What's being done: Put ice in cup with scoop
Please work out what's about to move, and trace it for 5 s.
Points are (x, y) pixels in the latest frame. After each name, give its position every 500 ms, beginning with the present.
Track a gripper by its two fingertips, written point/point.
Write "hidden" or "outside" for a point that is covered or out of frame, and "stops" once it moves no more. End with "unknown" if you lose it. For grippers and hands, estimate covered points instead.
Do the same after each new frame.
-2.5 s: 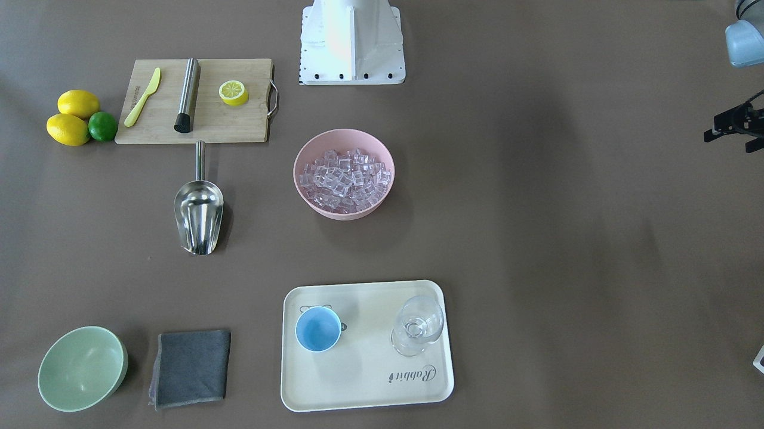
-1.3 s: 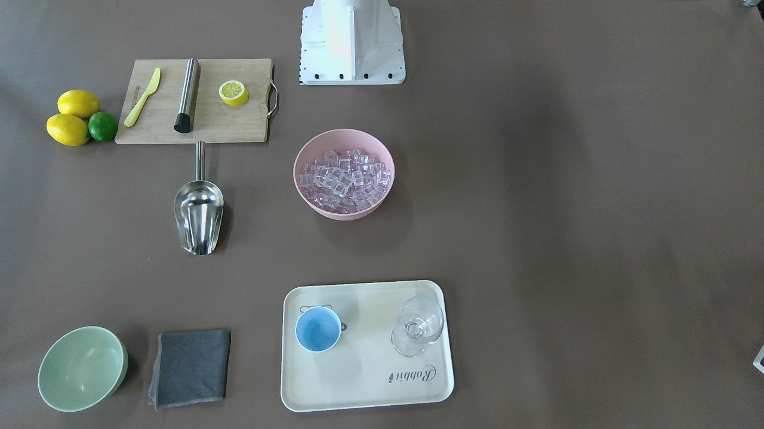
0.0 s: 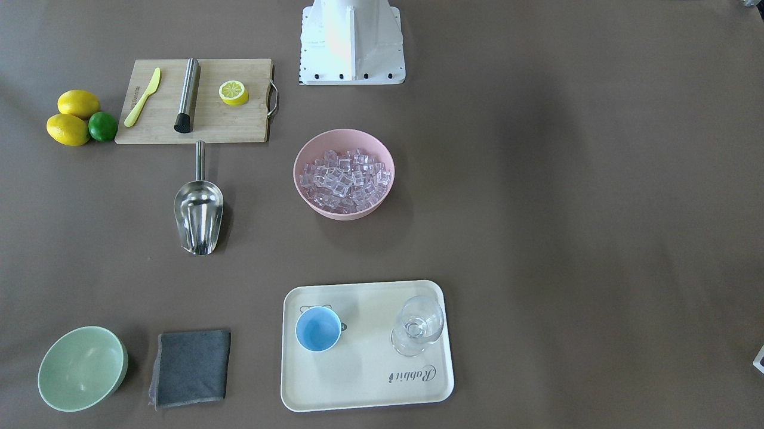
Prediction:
robot's left gripper: outside outside outside outside outside/(728, 153) (660, 193)/(620, 166) (549, 180)/(526, 143) (481, 183)/(466, 146) (434, 172)/(427, 140) (426, 198)/(417, 167) (418, 199)/(408, 166)
robot's right gripper: outside (66, 144)/(17, 142) (138, 140)/(93, 138) (189, 139)/(145, 137) (209, 142)/(166, 145) (221, 158)/(179, 162) (220, 159)/(181, 162) (214, 162)/(189, 164) (214, 162)/(189, 164) (213, 163)/(192, 164) (207, 163)/(197, 163)

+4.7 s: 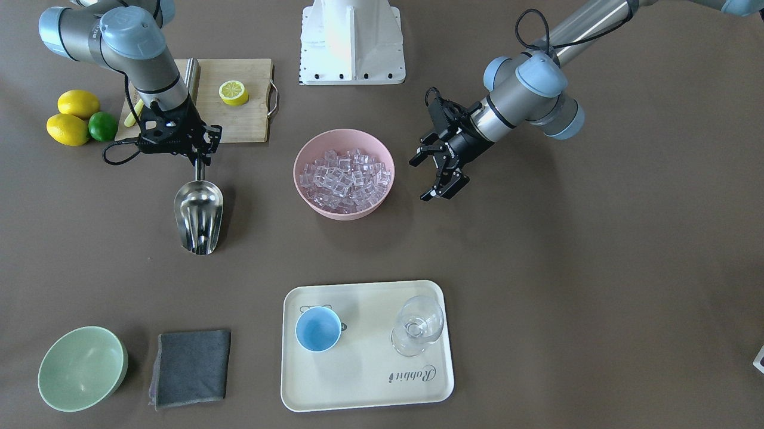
metal scoop: (199, 207) (186, 210) (172, 212) (158, 215) (141, 232) (130, 242) (148, 224) (166, 206) (196, 179) (226, 151) (254, 127)
robot's left gripper: (422, 204)/(411, 172) (417, 199)/(409, 165) (414, 206)/(406, 172) (413, 209)/(404, 174) (412, 208)/(403, 173) (406, 209)/(398, 174) stops
robot's right gripper: (209, 164)/(196, 164) (206, 160)/(197, 161) (189, 140)/(179, 142) (156, 168)/(145, 170) (111, 197)/(99, 201) (109, 194)/(98, 200) (114, 180)/(104, 188) (117, 168)/(107, 177) (157, 152)/(150, 162) (181, 113)/(175, 122) (198, 90)/(192, 99)

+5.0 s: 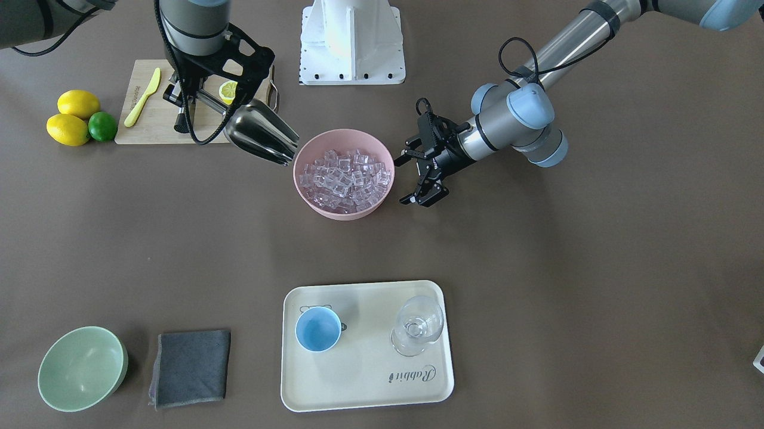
metal scoop: (253, 126) (264, 134) (275, 141) (285, 140) (294, 138) (300, 140) (305, 143) (310, 145) (315, 148) (322, 152) (328, 155)
single clear ice cube: (381, 173) (381, 173) (381, 173) (381, 173) (381, 173) (383, 174) (385, 175) (386, 175) (386, 174) (391, 175) (396, 176)
small heap of clear ice cubes: (334, 176) (334, 176) (334, 176) (334, 176) (334, 176) (337, 177) (340, 178) (343, 179) (346, 180) (354, 182) (360, 184)
robot's right gripper: (196, 90)/(191, 100) (213, 92)/(207, 101) (229, 95)/(222, 104) (248, 96)/(241, 104) (254, 92)/(247, 100) (256, 94)/(250, 101) (266, 97)/(260, 105) (271, 97)/(265, 105) (276, 103)/(270, 111) (283, 111)/(277, 118) (290, 117)/(284, 125)

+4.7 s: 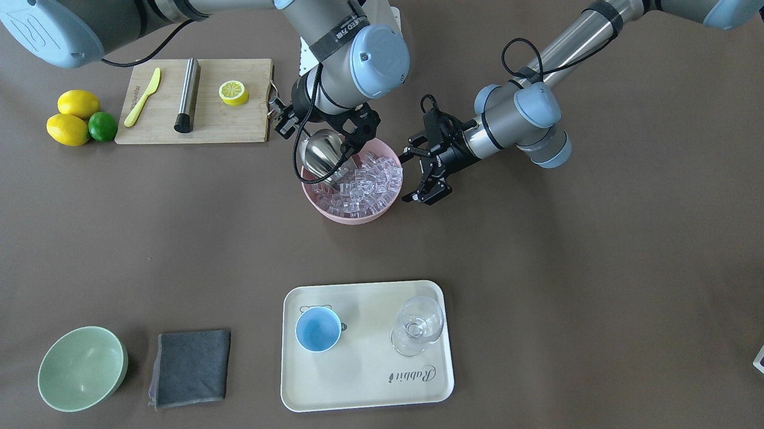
metal scoop: (325, 154) (329, 156) (332, 157) (336, 158) (340, 159) (343, 163) (346, 166) (347, 164) (348, 161) (350, 155) (352, 144)
single clear ice cube: (394, 175) (397, 176) (400, 175) (403, 173) (405, 171) (407, 171) (409, 170) (432, 185) (459, 202) (474, 212) (474, 212)
small heap of clear ice cubes: (357, 184) (363, 185) (366, 184) (371, 183) (376, 181) (379, 182) (382, 182) (380, 179) (378, 174) (377, 166) (377, 153)
robot's right gripper: (286, 114)/(280, 121) (291, 117)/(285, 125) (292, 123)/(286, 130) (292, 125)/(287, 132) (296, 126)/(291, 134) (295, 136)/(291, 143) (298, 143)/(294, 151) (300, 146)/(297, 154) (297, 147)/(294, 155) (296, 143)/(293, 151) (298, 136)/(295, 144)

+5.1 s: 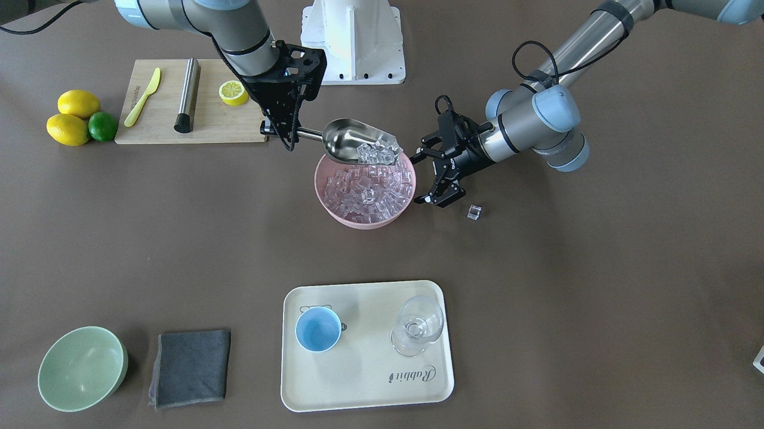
metal scoop: (352, 142) (352, 129) (352, 116) (330, 140) (304, 170) (283, 198) (269, 223) (274, 246) (278, 265) (283, 270) (288, 275)
small heap of clear ice cubes: (377, 151) (369, 136) (362, 121) (339, 146) (313, 177) (292, 206) (277, 232) (282, 254) (288, 274) (297, 288) (306, 301)
robot's left gripper: (415, 207)/(408, 171) (419, 208)/(411, 172) (430, 214)/(422, 177) (468, 222)/(456, 184) (528, 214)/(506, 178) (620, 205)/(585, 176) (719, 185)/(673, 169) outside/(733, 148) outside/(762, 137) stops
robot's right gripper: (298, 133)/(295, 142) (299, 120)/(296, 128) (298, 118)/(295, 126) (296, 129)/(292, 138) (265, 151)/(259, 160) (240, 168)/(232, 177) (233, 176)/(223, 183) (237, 188)/(227, 195) (246, 211)/(236, 218) (253, 218)/(242, 225) (258, 217)/(248, 224)

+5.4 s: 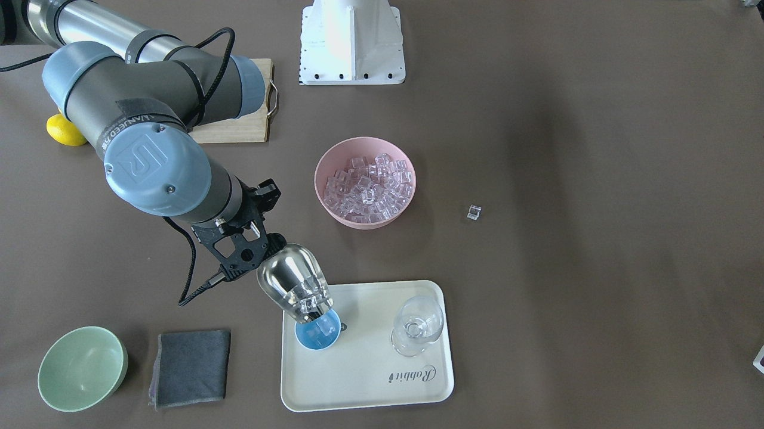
metal scoop: (291, 279) (293, 277) (289, 264) (266, 237) (217, 220) (168, 202) (151, 190) (153, 183) (164, 196) (174, 206) (180, 205)
small heap of clear ice cubes: (313, 311) (316, 322) (318, 329) stops
robot's right gripper: (259, 217)/(249, 223) (261, 216)/(251, 222) (262, 211)/(252, 218) (229, 173)/(219, 181) (176, 150)/(166, 157) (152, 134)/(140, 137) (161, 135)/(149, 135) (169, 129)/(158, 129) (178, 148)/(168, 148) (188, 162)/(179, 163) (195, 162)/(185, 161)

